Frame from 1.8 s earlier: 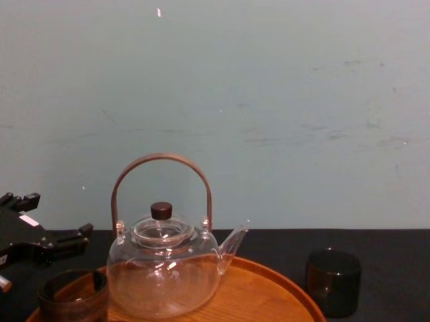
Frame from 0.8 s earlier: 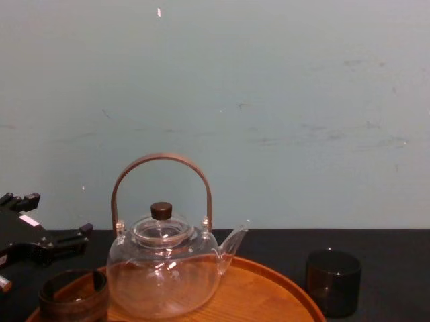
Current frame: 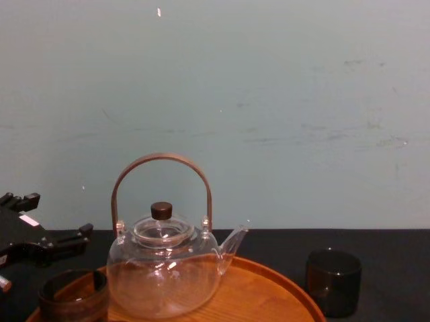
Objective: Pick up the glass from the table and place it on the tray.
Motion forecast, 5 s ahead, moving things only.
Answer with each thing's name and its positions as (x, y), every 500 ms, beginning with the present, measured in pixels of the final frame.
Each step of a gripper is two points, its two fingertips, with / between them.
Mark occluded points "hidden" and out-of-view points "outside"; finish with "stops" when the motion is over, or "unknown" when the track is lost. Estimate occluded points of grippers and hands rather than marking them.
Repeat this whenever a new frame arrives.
dark tinted glass: hidden hidden hidden (429, 321) (409, 306) (366, 299) (322, 292) (283, 289) (266, 304) (249, 319) (247, 321)
right gripper: outside outside outside outside (393, 320)/(427, 283) (347, 313)/(381, 274) (301, 305)/(335, 265) (261, 301)/(295, 263) (245, 311)/(279, 288) (228, 320)/(263, 313) (225, 321)/(259, 320)

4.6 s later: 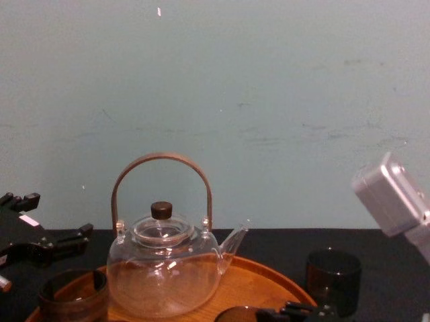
right gripper: (225, 321)/(259, 318) (225, 321)/(259, 320) (224, 321)/(260, 321) (230, 321)/(273, 319) (277, 321)/(315, 302) (324, 321)/(357, 286) (353, 317)/(385, 274) (354, 304)/(390, 269) (354, 290)/(396, 264) (341, 283)/(386, 261) (326, 280)/(370, 259)

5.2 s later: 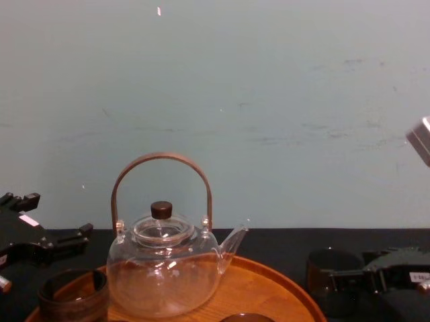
dark tinted glass: (334, 282) (334, 282) (334, 282) (335, 282) (335, 281) (345, 257) (331, 222) (284, 231) (267, 257) (267, 273) (267, 283)
right gripper: (321, 279)/(365, 259) (311, 278)/(355, 258) (309, 278)/(349, 259) (310, 278)/(348, 260) (310, 278)/(348, 260) (321, 253)/(359, 235) (310, 218)/(349, 199) (262, 229)/(300, 205) (245, 254)/(282, 229) (247, 272)/(280, 244) (248, 283)/(279, 253)

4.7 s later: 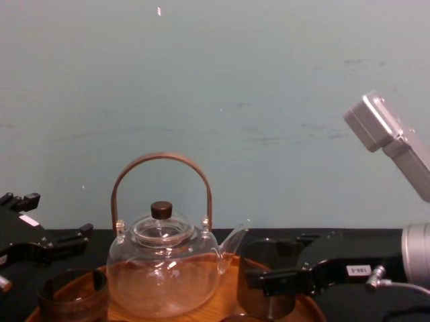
dark tinted glass: (267, 279) (267, 285) (268, 291) (267, 297) (266, 300) stops
right gripper: (248, 279)/(279, 250) (247, 285)/(279, 255) (247, 291)/(279, 261) (246, 295)/(280, 265) (246, 295)/(281, 263) (264, 292)/(299, 259) (295, 286)/(329, 253) (345, 254)/(378, 224) (373, 210)/(419, 193) (371, 229)/(420, 212) (370, 240)/(420, 224)

